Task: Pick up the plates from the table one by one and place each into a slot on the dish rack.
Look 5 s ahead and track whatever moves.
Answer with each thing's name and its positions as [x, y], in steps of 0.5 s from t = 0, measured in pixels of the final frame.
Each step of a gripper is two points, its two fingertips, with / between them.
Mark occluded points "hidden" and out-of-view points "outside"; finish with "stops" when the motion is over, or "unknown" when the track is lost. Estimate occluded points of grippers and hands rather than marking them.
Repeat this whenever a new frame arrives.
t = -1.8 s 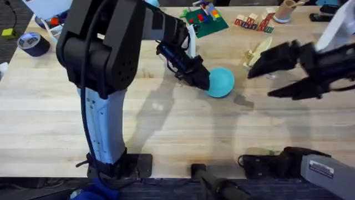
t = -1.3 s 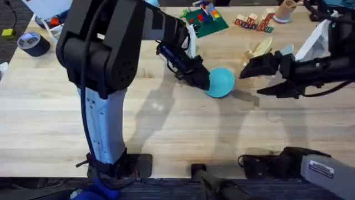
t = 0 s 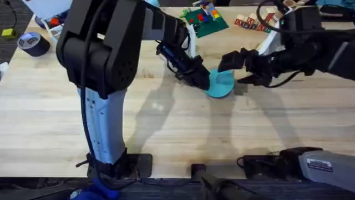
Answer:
teal plate: [219, 83] [219, 83] [219, 83] [217, 80] [218, 70] [220, 57] [228, 45] [247, 36] [266, 27] [307, 26] [322, 33]
robot's left gripper: [207, 87]/[207, 87] [207, 87]/[207, 87] [207, 87]/[207, 87] [207, 87]/[207, 87] [201, 77]/[201, 77] [167, 43]/[167, 43] [129, 26]/[159, 36] stops
robot's right gripper: [221, 71]/[239, 80] [213, 74]/[230, 81] [216, 76]/[227, 81] [223, 78]/[223, 78] [222, 77]/[222, 77] [224, 57]/[224, 57] [227, 43]/[227, 43] [238, 41]/[238, 41] [272, 20]/[272, 20] [320, 16]/[320, 16] [338, 23]/[338, 23]

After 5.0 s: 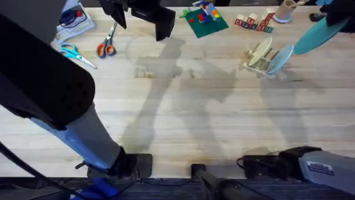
teal plate: [322, 33] [311, 38] [299, 43] [289, 47] [285, 50] [280, 54] [277, 55] [274, 57] stops
robot's right gripper: [338, 23]/[338, 23] [328, 14]/[328, 14] [318, 26]/[318, 26] [304, 35]/[304, 35] [297, 38]/[297, 38] [290, 43]/[290, 43] [283, 46]/[283, 46] [278, 50]/[279, 50] [273, 50]/[282, 52] [273, 51]/[282, 53] [307, 23]/[319, 27]

